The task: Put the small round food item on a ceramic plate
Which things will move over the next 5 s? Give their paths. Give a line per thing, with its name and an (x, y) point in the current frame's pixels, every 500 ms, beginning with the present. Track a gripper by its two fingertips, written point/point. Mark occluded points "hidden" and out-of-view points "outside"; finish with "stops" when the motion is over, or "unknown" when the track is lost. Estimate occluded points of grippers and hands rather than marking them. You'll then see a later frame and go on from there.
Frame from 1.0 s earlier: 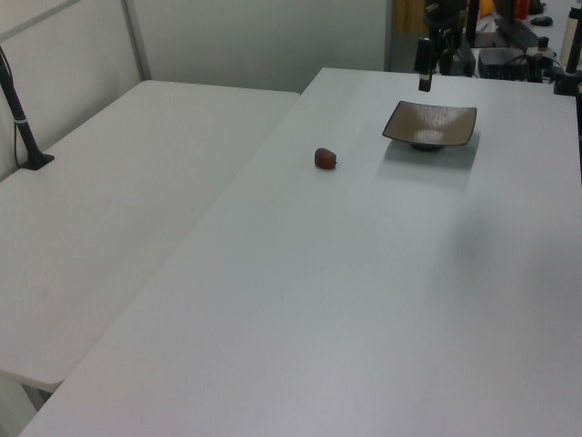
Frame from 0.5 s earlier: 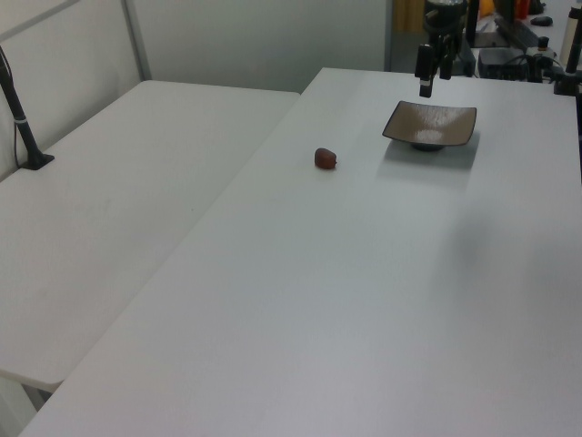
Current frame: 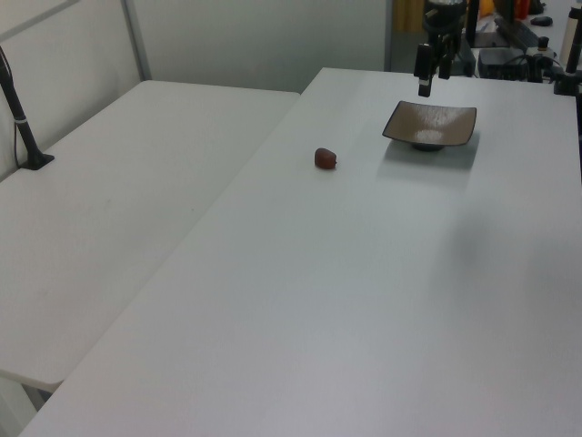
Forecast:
small reddish-brown food item: (326, 158) (326, 158) (326, 158) (326, 158) (326, 158) (327, 158) (332, 149) (342, 124) (378, 104) (420, 97) (432, 114)
gripper: (443, 80)/(424, 96) (420, 85)/(397, 98) (382, 101)/(352, 109) (359, 114)/(331, 123) (344, 141)/(316, 152) (343, 154)/(316, 165) (331, 158)/(323, 162) (336, 128)/(327, 132) (381, 102)/(374, 108) (419, 95)/(414, 104) (422, 85)/(411, 106)

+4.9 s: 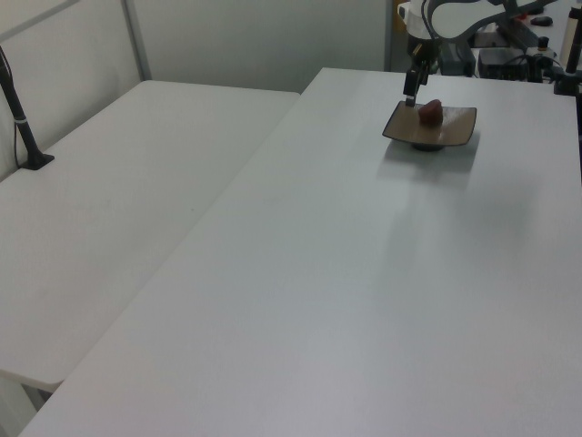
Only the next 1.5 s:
small reddish-brown food item: (430, 112) (442, 124) (447, 129) (447, 129)
gripper: (422, 86)/(411, 106) (436, 79)/(424, 98) (436, 79)/(421, 94) (440, 91)/(427, 109)

